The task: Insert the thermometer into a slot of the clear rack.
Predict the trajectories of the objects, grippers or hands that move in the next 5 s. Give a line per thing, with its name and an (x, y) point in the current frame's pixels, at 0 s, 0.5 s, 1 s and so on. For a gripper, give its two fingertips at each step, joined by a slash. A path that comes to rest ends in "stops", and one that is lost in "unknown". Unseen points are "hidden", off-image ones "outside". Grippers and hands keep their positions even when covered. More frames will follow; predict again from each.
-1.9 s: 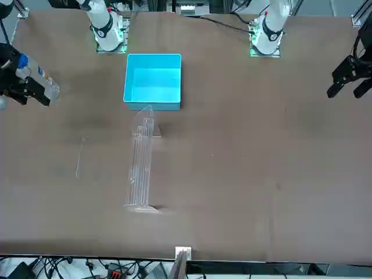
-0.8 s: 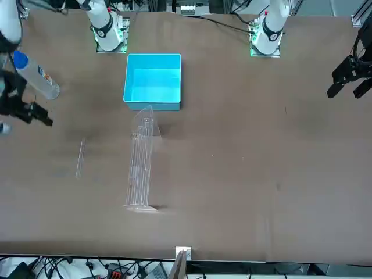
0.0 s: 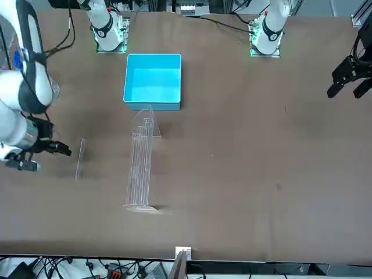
left gripper: (70, 155)/(55, 152) (81, 162)/(71, 159) (84, 162)/(78, 159) (85, 162)/(80, 159) (86, 162)/(82, 159) stops

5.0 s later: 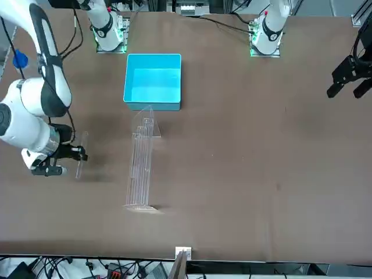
clear glass tube thermometer: (82, 155) (94, 154) (107, 153) (120, 154) (127, 155) (130, 157) (132, 157) (134, 158) (135, 159) stops
left gripper: (87, 159)/(81, 157) (99, 158)/(93, 156) (112, 157)/(106, 155) (124, 159)/(118, 157) (131, 160)/(125, 158) (134, 161)/(129, 159) (135, 162)/(131, 159) (137, 162)/(132, 160) (139, 163)/(134, 160) (139, 162)/(135, 160) (139, 162)/(132, 161)

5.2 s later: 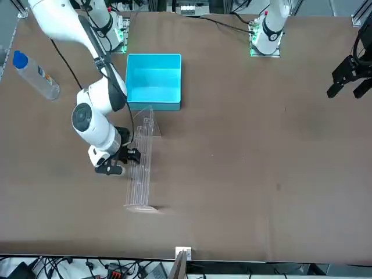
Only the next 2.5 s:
left gripper: (139, 163)/(128, 162) (129, 164)/(114, 162) (112, 158)/(94, 155) (88, 143)/(68, 142) (68, 127)/(46, 128) (53, 111)/(30, 113)

